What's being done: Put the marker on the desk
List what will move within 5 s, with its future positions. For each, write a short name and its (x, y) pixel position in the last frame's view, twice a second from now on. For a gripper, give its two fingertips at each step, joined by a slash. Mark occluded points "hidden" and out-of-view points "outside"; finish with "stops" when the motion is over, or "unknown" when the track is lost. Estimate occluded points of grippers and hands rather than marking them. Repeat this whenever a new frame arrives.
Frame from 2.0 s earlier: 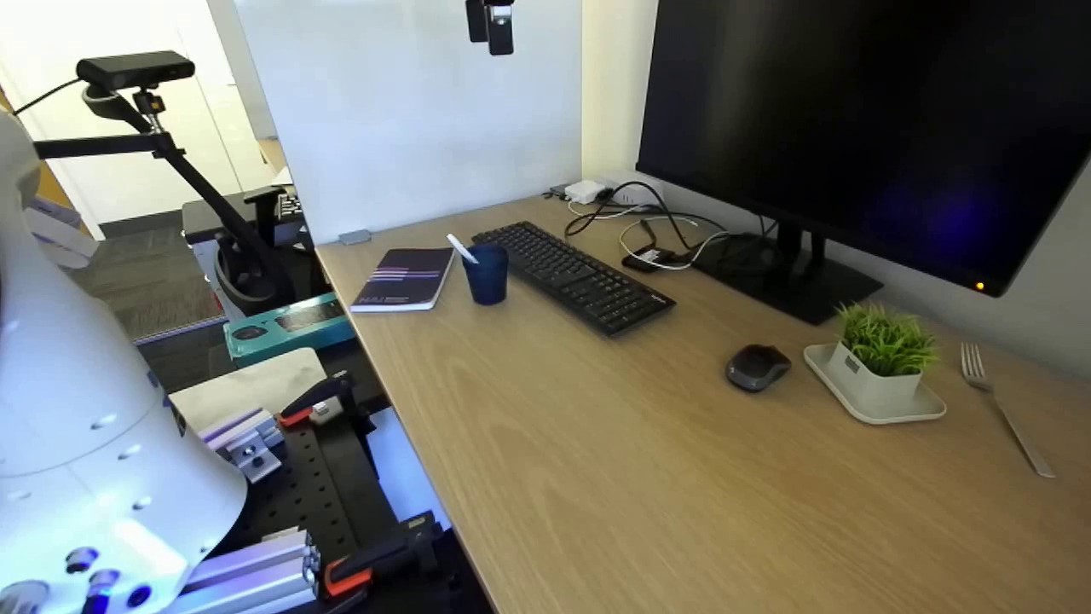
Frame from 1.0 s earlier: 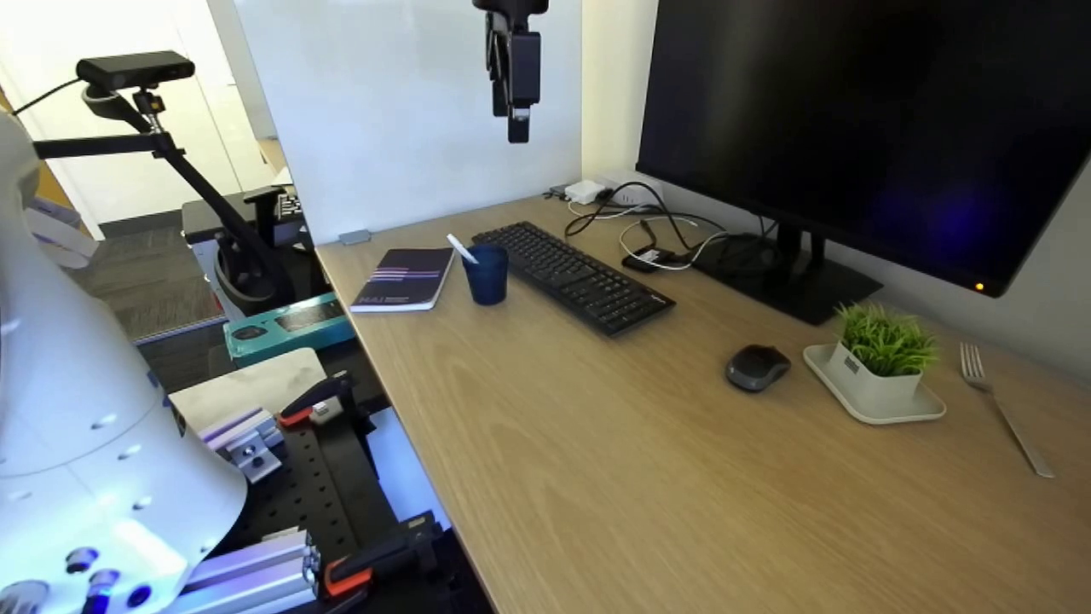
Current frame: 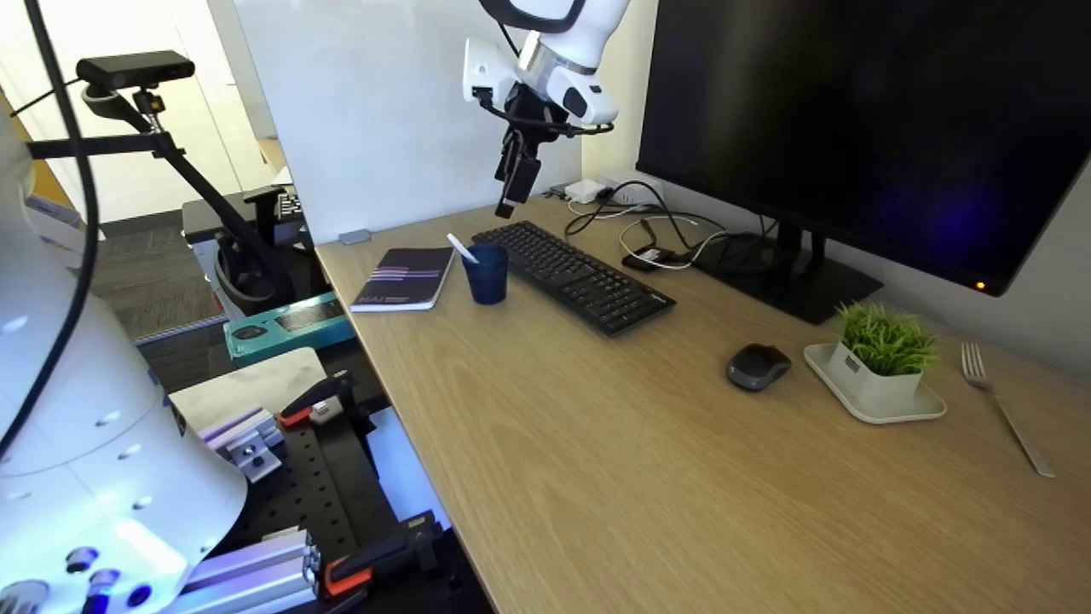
gripper: (505, 219)/(502, 185) (485, 234)/(486, 202) (466, 228)/(469, 197) (443, 238)/(448, 207) (436, 243)/(441, 213) (431, 253)/(436, 222) (428, 259)/(432, 229) (429, 265)/(430, 235) (437, 267)/(436, 238) (440, 266)/(439, 250) (440, 262)/(439, 259)

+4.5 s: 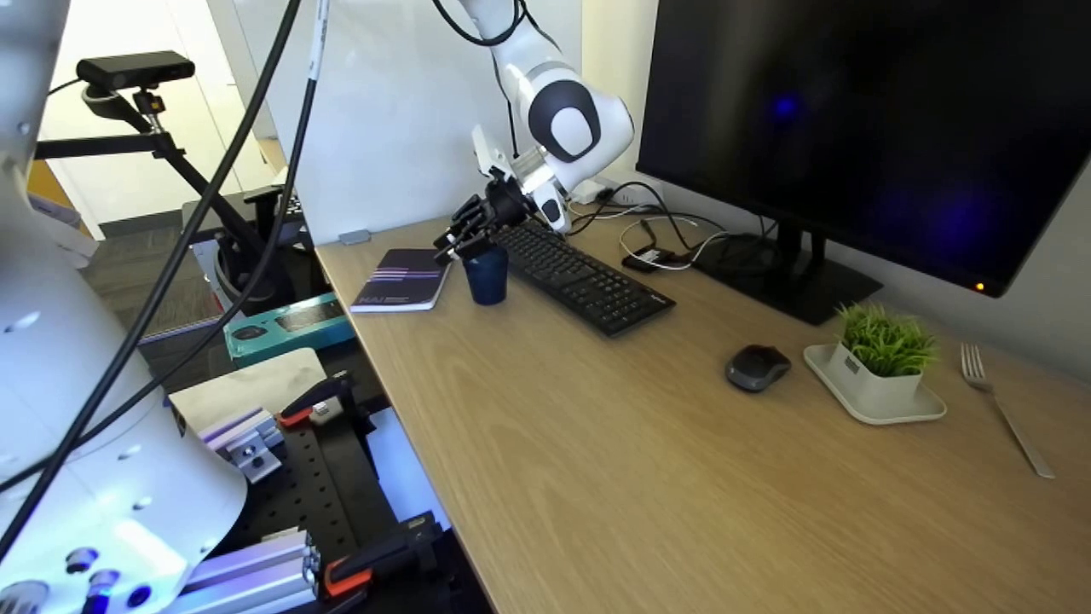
white marker with black cap: (472, 259) (474, 258) (494, 250) (498, 225) (489, 189) (505, 145) (518, 177) (520, 260) (532, 309) (545, 342) (568, 349)
dark blue cup: (486, 275) (486, 268) (504, 267) (513, 271) stops
gripper: (440, 266)/(439, 251) (440, 262)/(440, 259) (459, 253)/(459, 249) (458, 226)/(457, 222) (447, 187)/(446, 184) (459, 149)/(457, 146) (459, 200)/(457, 198) (463, 300)/(464, 295) (484, 338)/(485, 333) (502, 367)/(503, 363) (529, 372)/(530, 367)

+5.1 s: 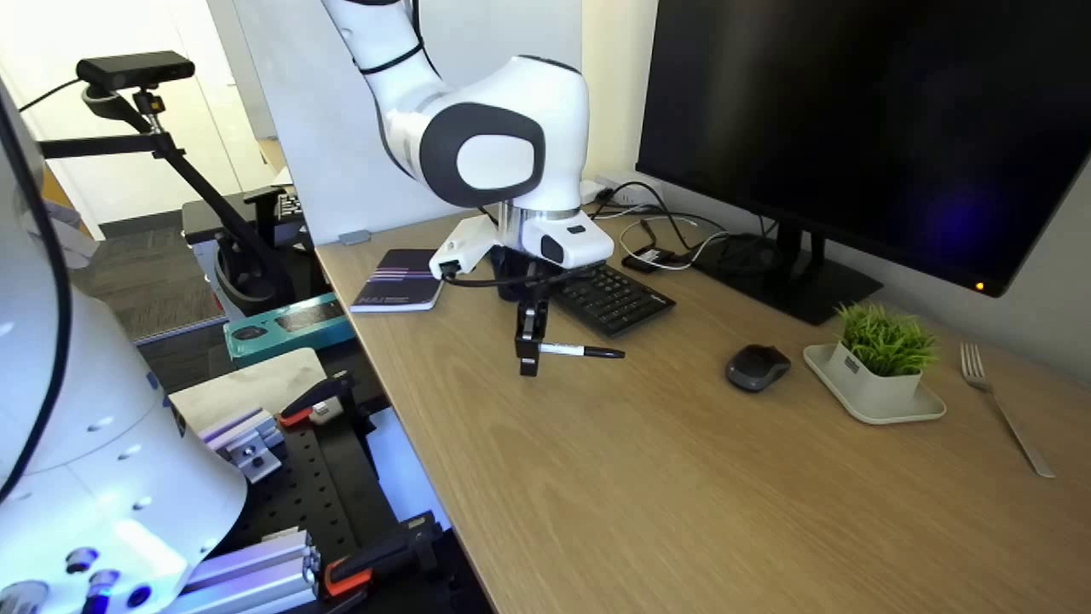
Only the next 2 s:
white marker with black cap: (571, 350) (580, 334) (583, 326) (580, 352) (577, 379)
gripper: (530, 373)/(530, 369) (544, 360)/(543, 356) (549, 357)/(547, 352) (542, 377)/(540, 372) (544, 388)/(534, 365)

